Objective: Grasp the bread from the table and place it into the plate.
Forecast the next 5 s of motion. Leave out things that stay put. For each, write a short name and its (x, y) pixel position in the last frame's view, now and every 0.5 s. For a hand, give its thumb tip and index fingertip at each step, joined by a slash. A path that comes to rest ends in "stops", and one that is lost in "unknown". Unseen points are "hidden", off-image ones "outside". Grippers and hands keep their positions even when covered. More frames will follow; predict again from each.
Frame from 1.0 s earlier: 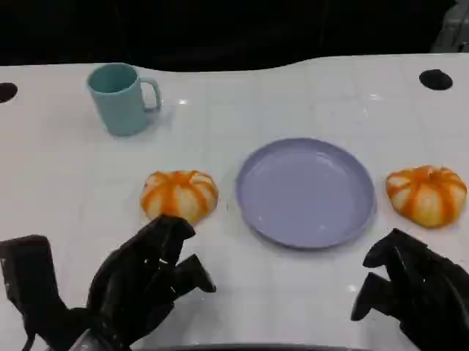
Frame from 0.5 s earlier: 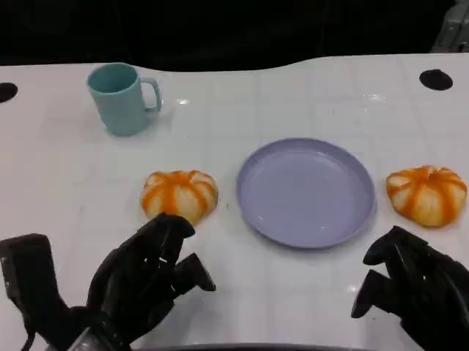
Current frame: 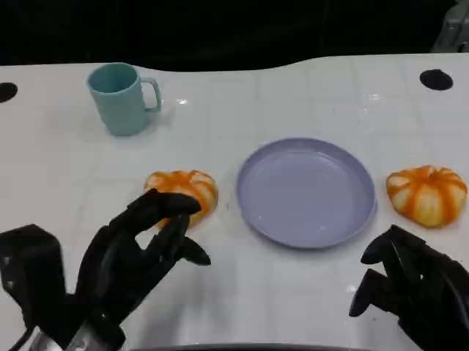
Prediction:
orange-striped bread roll: (180, 199) (180, 199) (180, 199) (180, 199) (180, 199) (181, 198) (187, 197) (187, 173) (237, 121) (297, 132) (318, 156)
left robot hand: (208, 263)/(199, 207) (211, 249)/(213, 177) (207, 241)/(207, 172) (203, 233)/(202, 167) (199, 225)/(196, 162) (195, 221)/(196, 171) (194, 214)/(199, 178) (196, 190)/(193, 157) (247, 145)/(239, 107) (299, 157)/(300, 117) (316, 179)/(321, 137)
right robot hand: (352, 314)/(363, 261) (350, 309)/(361, 255) (350, 311)/(362, 256) (351, 312)/(363, 258) (352, 314)/(363, 259) (354, 316)/(366, 262) (355, 318)/(367, 264) (355, 318)/(367, 264) (354, 318)/(366, 264) (351, 319)/(363, 265) (348, 323)/(358, 267)

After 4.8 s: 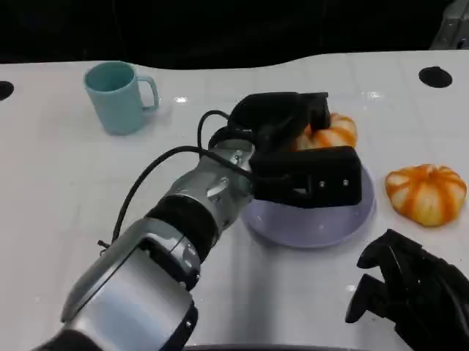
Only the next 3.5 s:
orange-striped bread roll: (319, 144) (317, 173) (310, 184) (303, 195) (299, 201) stops
left robot hand: (317, 168)/(322, 127) (315, 196)/(321, 152) (315, 184)/(318, 135) (314, 172)/(315, 117) (297, 156)/(297, 105) (258, 176)/(252, 129) (231, 253)/(212, 196) (223, 294)/(197, 238)

